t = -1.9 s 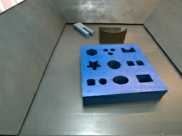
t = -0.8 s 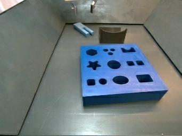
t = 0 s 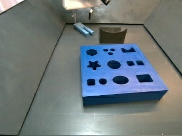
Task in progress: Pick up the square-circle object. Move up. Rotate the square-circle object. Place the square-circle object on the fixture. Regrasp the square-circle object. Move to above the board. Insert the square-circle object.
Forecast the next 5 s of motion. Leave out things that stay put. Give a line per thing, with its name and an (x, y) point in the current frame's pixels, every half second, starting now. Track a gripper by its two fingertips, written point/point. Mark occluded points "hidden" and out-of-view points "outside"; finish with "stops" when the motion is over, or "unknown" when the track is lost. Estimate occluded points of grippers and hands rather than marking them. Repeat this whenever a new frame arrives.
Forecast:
light blue square-circle peg: (84, 29) (84, 29) (84, 29) (83, 29) (84, 29) (83, 28) (82, 27) (80, 25) (78, 27) (75, 27) (72, 27)
gripper: (90, 20)/(77, 22) (88, 25)/(76, 27) (86, 27)/(75, 30) (83, 28)/(78, 29) (83, 28)/(78, 29) (84, 26)/(79, 27) (83, 20)/(78, 21) (80, 25)/(74, 26) (80, 27)/(73, 27) stops

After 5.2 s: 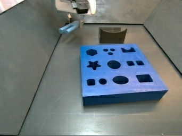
light blue square-circle peg: (71, 27) (70, 27) (69, 26) (69, 25) (69, 24) (71, 23) (72, 23) (74, 23) (76, 24) (76, 27) (76, 31)
gripper: (80, 27)/(74, 26) (79, 28)/(74, 26) (78, 28)/(75, 26) (77, 28)/(76, 26) (75, 28)/(78, 26) (74, 28)/(79, 26) (74, 27)/(79, 26) (73, 27)/(80, 26) (73, 27)/(80, 27) (73, 31)/(80, 31) (70, 32)/(84, 33)

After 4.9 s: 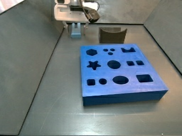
gripper: (69, 33)/(84, 33) (69, 27)/(84, 27) (68, 22)/(84, 22) (68, 23)/(83, 21) (70, 24)/(82, 20) (72, 25)/(80, 20) (74, 25)/(78, 20) (77, 25)/(75, 20) (80, 24)/(73, 20) (82, 24)/(71, 20) (83, 23)/(69, 21)

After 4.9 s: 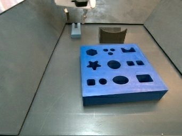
light blue square-circle peg: (76, 31) (76, 31) (76, 31) (76, 31) (76, 31) (76, 31) (76, 29) (76, 24) (76, 19) (75, 14) (75, 8)
gripper: (83, 23)/(69, 21) (84, 22)/(68, 22) (83, 24)/(68, 24) (84, 29)/(69, 29) (84, 32)/(69, 32) (84, 34)/(69, 33) (80, 34)/(74, 33) (80, 28)/(73, 27) (80, 22)/(73, 22) (80, 16)/(73, 16) (79, 10)/(72, 10)

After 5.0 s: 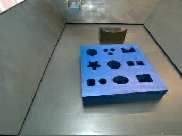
light blue square-circle peg: (75, 8) (73, 1) (80, 0) (90, 0) (99, 1) (107, 2) (113, 4) (114, 8) (114, 14) (113, 19) (112, 26)
gripper: (79, 10)/(72, 10) (79, 1)/(71, 1) outside outside/(86, 1) (105, 1)/(95, 1) (112, 5)/(102, 6) (118, 6)/(109, 6) (122, 6)/(112, 6) (122, 6)/(112, 5) (119, 21)/(110, 20) (123, 29)/(105, 28)

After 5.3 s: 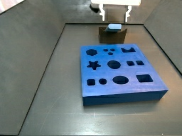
gripper: (125, 22)/(106, 21) (129, 6)/(108, 5) (119, 5)/(98, 4) (107, 5)/(85, 3) (98, 25)/(79, 22) (97, 32)/(81, 25) (95, 33)/(84, 23) (94, 33)/(87, 19) (91, 33)/(90, 15) (89, 33)/(91, 14) (89, 33)/(90, 14)

